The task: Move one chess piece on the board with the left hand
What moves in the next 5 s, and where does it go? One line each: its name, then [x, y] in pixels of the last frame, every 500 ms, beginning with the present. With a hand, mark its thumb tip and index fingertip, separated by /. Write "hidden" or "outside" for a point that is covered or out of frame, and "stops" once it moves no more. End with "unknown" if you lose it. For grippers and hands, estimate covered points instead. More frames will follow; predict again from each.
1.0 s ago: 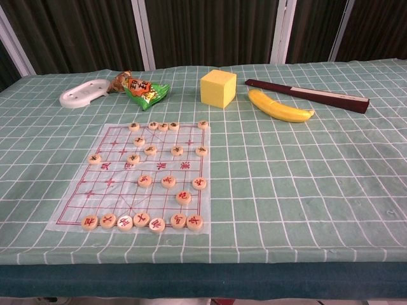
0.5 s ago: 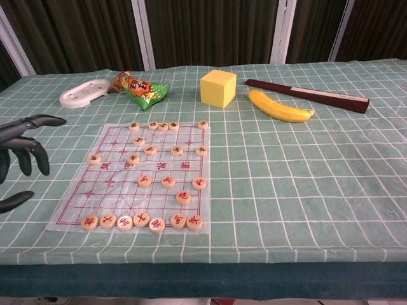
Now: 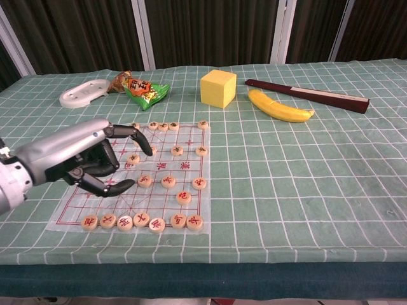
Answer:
round wooden red cannon chess piece: [184, 198] [184, 198] [184, 198] [184, 198] [184, 198] [182, 196] [175, 186] [147, 181] [141, 188] stops
silver and black robot hand: [134, 182]/[151, 154] [178, 193]/[189, 173] [185, 197]/[193, 181] [184, 203]/[193, 187] [179, 207]/[188, 190] [181, 203]/[186, 189] [173, 194]/[179, 179] [145, 188]/[152, 174] [139, 195]/[145, 181] stops

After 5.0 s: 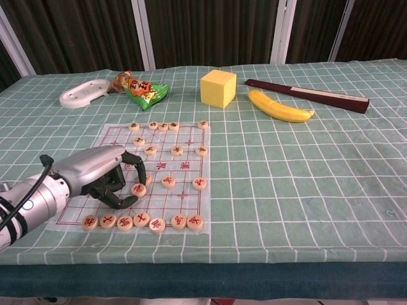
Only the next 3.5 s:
silver and black robot hand: [137, 198]/[143, 184] [140, 200]/[146, 187] [132, 198]/[139, 184] [128, 198]/[136, 185] [127, 191]/[139, 171] [124, 179]/[139, 149] outside outside

